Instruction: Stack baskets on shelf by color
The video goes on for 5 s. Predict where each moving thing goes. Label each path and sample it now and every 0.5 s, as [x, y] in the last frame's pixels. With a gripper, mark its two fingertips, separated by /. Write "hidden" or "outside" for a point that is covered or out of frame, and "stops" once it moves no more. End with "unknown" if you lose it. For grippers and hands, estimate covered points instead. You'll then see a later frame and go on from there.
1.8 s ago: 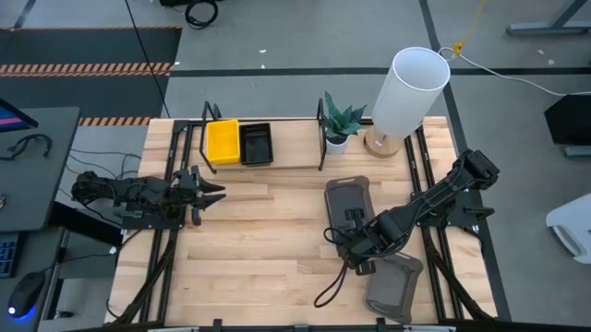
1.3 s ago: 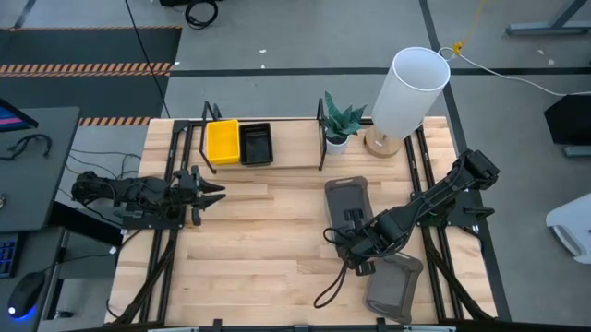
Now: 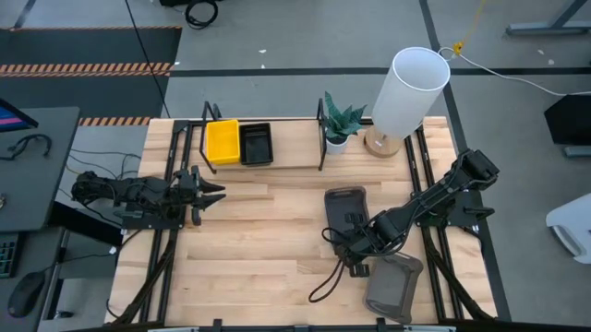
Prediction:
translucent gray basket: [392, 286] [392, 286] [392, 286] [392, 286] [393, 287] [387, 274] [378, 246] [369, 212] [363, 207] [362, 212] [360, 214]
robot's right gripper: [345, 251]/[344, 248] [363, 249]/[365, 241] [390, 252]/[393, 245] [392, 260]/[396, 253] [396, 256]/[396, 255] [390, 256]/[390, 255] [376, 212]/[376, 212] [364, 176]/[364, 176] [352, 180]/[352, 180] [348, 186]/[348, 185] [344, 189]/[344, 189]

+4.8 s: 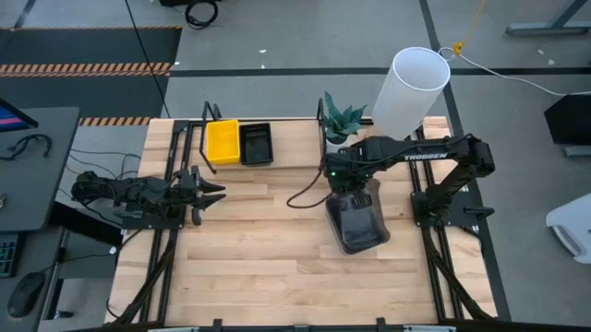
robot's right gripper: [347, 187]/[347, 187] [341, 193]/[341, 193] [339, 198]/[339, 198] [338, 201]/[336, 194] [343, 214]/[342, 205] [360, 257]/[360, 247] [365, 256]/[363, 245] [368, 259]/[366, 249] [362, 259]/[360, 251] [360, 254]/[360, 253] [354, 255]/[354, 255]

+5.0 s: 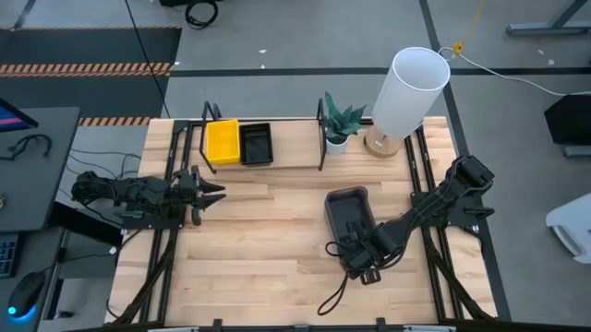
translucent gray basket: [352, 219] [334, 212] [313, 198] [300, 180] [299, 161] [295, 148] [296, 136] stops
translucent gray basket: [351, 221] [333, 214] [312, 200] [299, 182] [299, 163] [295, 149] [296, 138] stops
translucent gray basket: [353, 219] [336, 211] [315, 196] [301, 178] [299, 159] [295, 146] [296, 134] stops
robot's right gripper: [354, 255]/[354, 255] [336, 250]/[336, 250] [312, 239]/[312, 238] [299, 216]/[299, 215] [301, 198]/[301, 197] [298, 183]/[298, 183] [297, 170]/[297, 169] [295, 166]/[295, 164] [291, 165]/[292, 160] stops

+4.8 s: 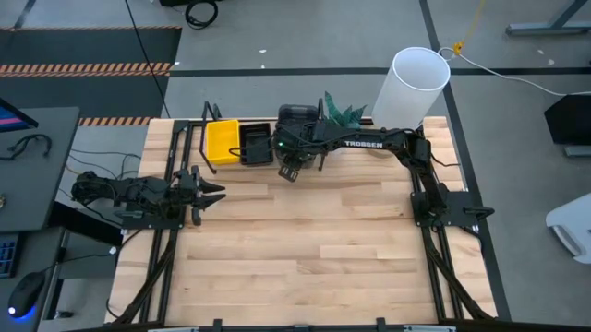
robot's right gripper: [290, 163]/[293, 157] [289, 165]/[292, 159] [288, 161]/[293, 149] [297, 155]/[303, 141] [316, 162]/[323, 147] [337, 163]/[341, 152] [349, 172]/[351, 161] [360, 179]/[360, 169] [370, 184]/[369, 173] [372, 188]/[371, 178] [372, 191]/[371, 182]

